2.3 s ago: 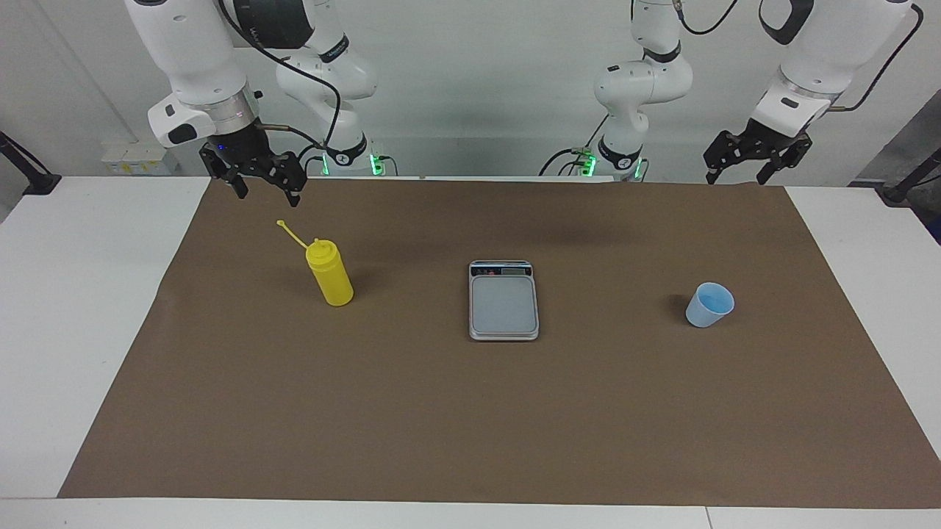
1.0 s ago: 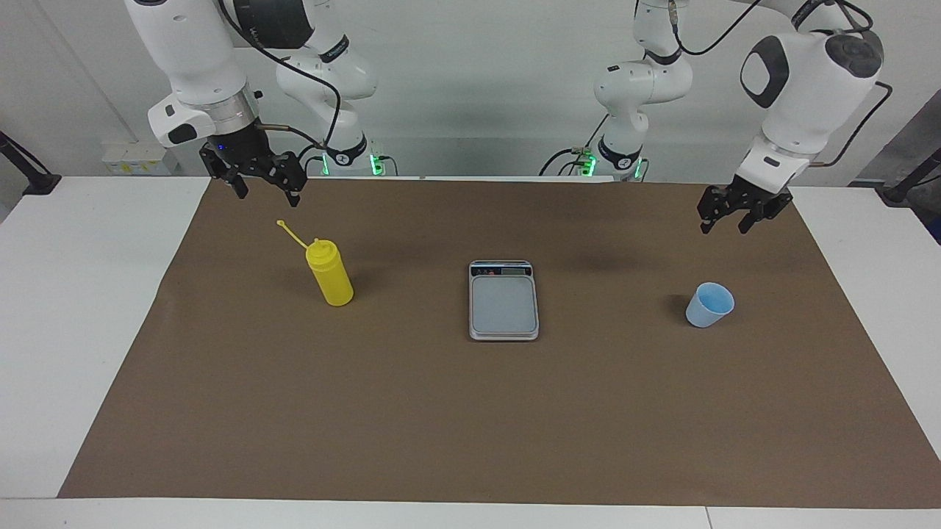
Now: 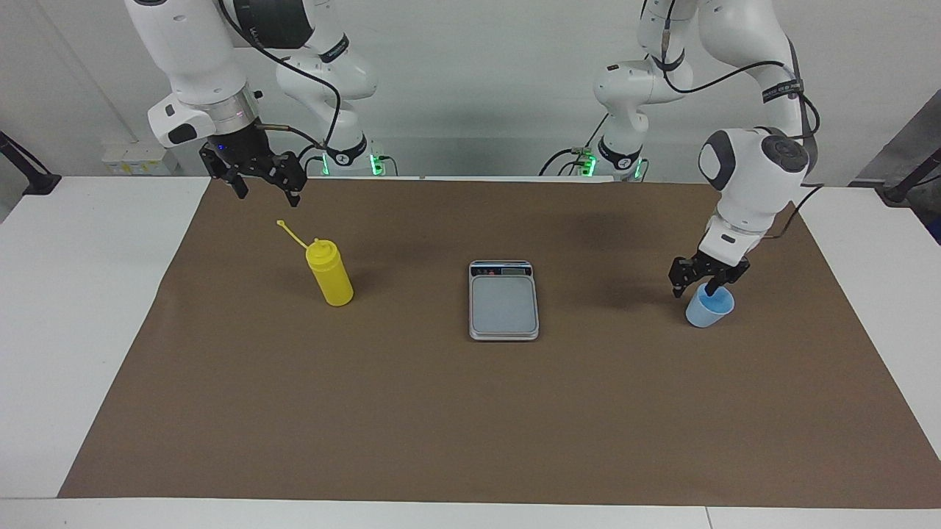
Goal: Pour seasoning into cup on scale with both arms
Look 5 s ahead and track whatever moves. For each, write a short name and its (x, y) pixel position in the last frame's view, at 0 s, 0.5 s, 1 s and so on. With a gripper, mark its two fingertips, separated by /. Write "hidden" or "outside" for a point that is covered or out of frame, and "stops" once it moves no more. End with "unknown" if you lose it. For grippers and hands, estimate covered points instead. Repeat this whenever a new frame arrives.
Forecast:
blue plastic cup: (710, 304) (710, 304) (710, 304) (706, 304) (694, 307) (626, 297) (587, 279) (555, 276) (525, 289) (520, 291) (518, 293)
robot's left gripper: (679, 298)/(709, 295) (676, 305)/(704, 303) (679, 305)/(702, 303) (688, 304)/(693, 303) (684, 305)/(686, 305) (616, 300)/(618, 299) (564, 279)/(565, 279) (522, 295)/(523, 294) (510, 299)/(511, 298) (501, 300)/(502, 299) (508, 305)/(511, 304)

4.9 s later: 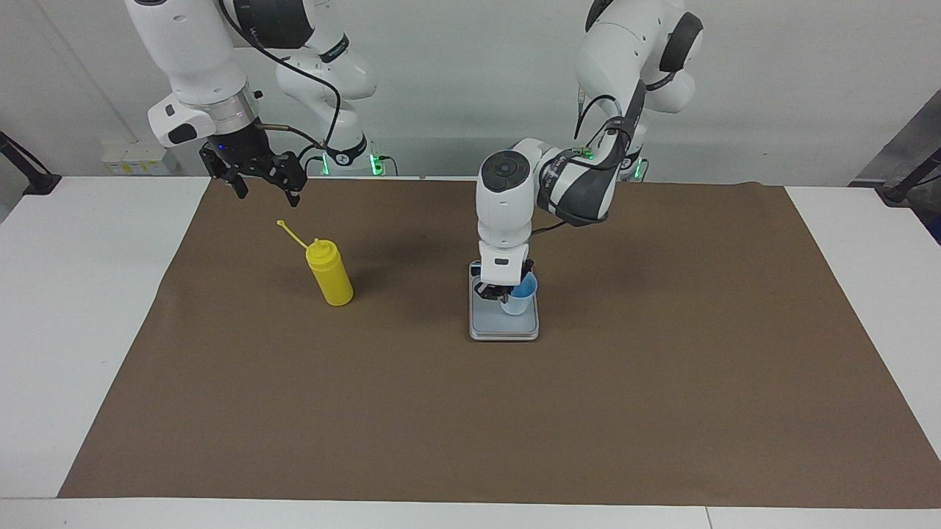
robot's left gripper: (507, 304)/(509, 303) (501, 311)/(519, 298) (512, 304)/(529, 290) (592, 266)/(613, 256) (673, 258)/(699, 256) (708, 257)/(737, 256) (701, 258)/(742, 257) (700, 256)/(753, 255) (709, 235)/(765, 235) (714, 220)/(771, 219) (707, 202)/(763, 202)
robot's right gripper: (245, 195)/(294, 202) (245, 195)/(294, 202) (245, 195)/(293, 202) (245, 195)/(293, 202) (248, 197)/(297, 203) (253, 210)/(304, 207) (257, 225)/(304, 211) (254, 227)/(296, 207) (255, 237)/(291, 213) (275, 256)/(308, 229) (300, 284)/(331, 256)

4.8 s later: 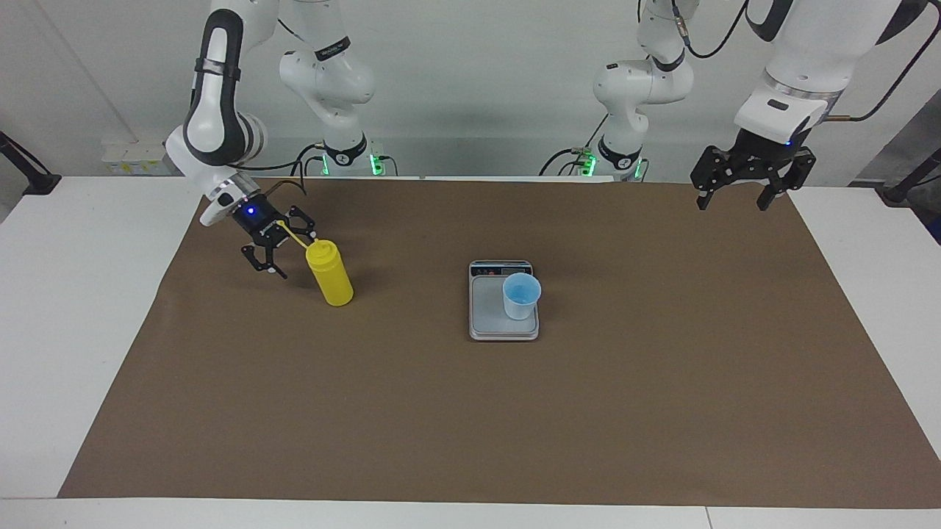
yellow squeeze bottle: (329, 272) (329, 272) (333, 272) (335, 277) (335, 278) (354, 285) (410, 292) (441, 292) (454, 288) (454, 287) (446, 291)
robot's right gripper: (289, 277)/(320, 250) (319, 288)/(349, 260) (331, 290)/(359, 265) (336, 293)/(354, 278) (340, 297)/(357, 280) (368, 306)/(384, 288) (408, 309)/(423, 292) (441, 308)/(453, 292) (454, 302)/(461, 289) (455, 300)/(459, 291) (444, 305)/(446, 297)

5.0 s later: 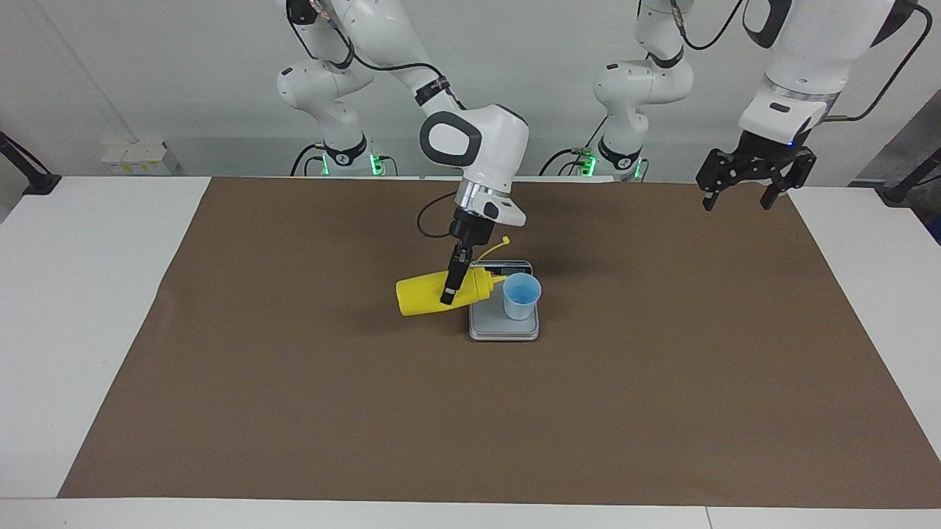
yellow squeeze bottle: (445, 291) (451, 289) (459, 290) (459, 292) (459, 292) (457, 290) (454, 281) (413, 252) (399, 251) (390, 258) (381, 261)
robot's left gripper: (715, 206)/(769, 204) (737, 207)/(790, 202) stops
robot's right gripper: (445, 304)/(447, 297) (450, 301)/(448, 297) (462, 302)/(457, 299) (463, 305)/(457, 302) (461, 305)/(456, 302) (460, 298)/(456, 297) (432, 278)/(437, 276) (407, 263)/(420, 259) (393, 265)/(409, 259) (385, 274)/(401, 265) (370, 279)/(386, 267)

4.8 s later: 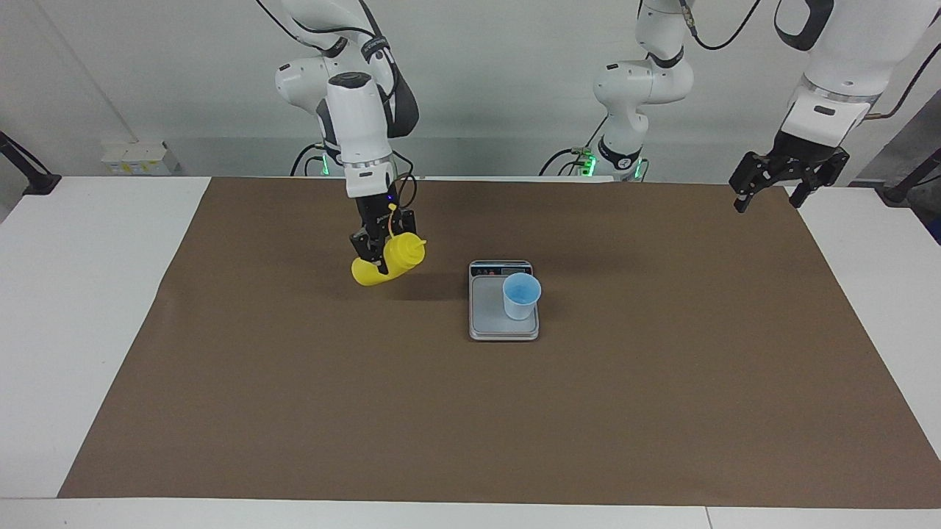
yellow squeeze bottle: (390, 259) (366, 266) (356, 270) (352, 273) stops
robot's right gripper: (376, 277)/(392, 266) (368, 282)/(381, 267) (359, 285)/(372, 270) (348, 288)/(371, 260) (327, 288)/(354, 258) (281, 276)/(305, 247) (250, 266)/(275, 235) (256, 256)/(287, 225) (257, 228)/(301, 205) (241, 205)/(293, 200) (224, 193)/(276, 199)

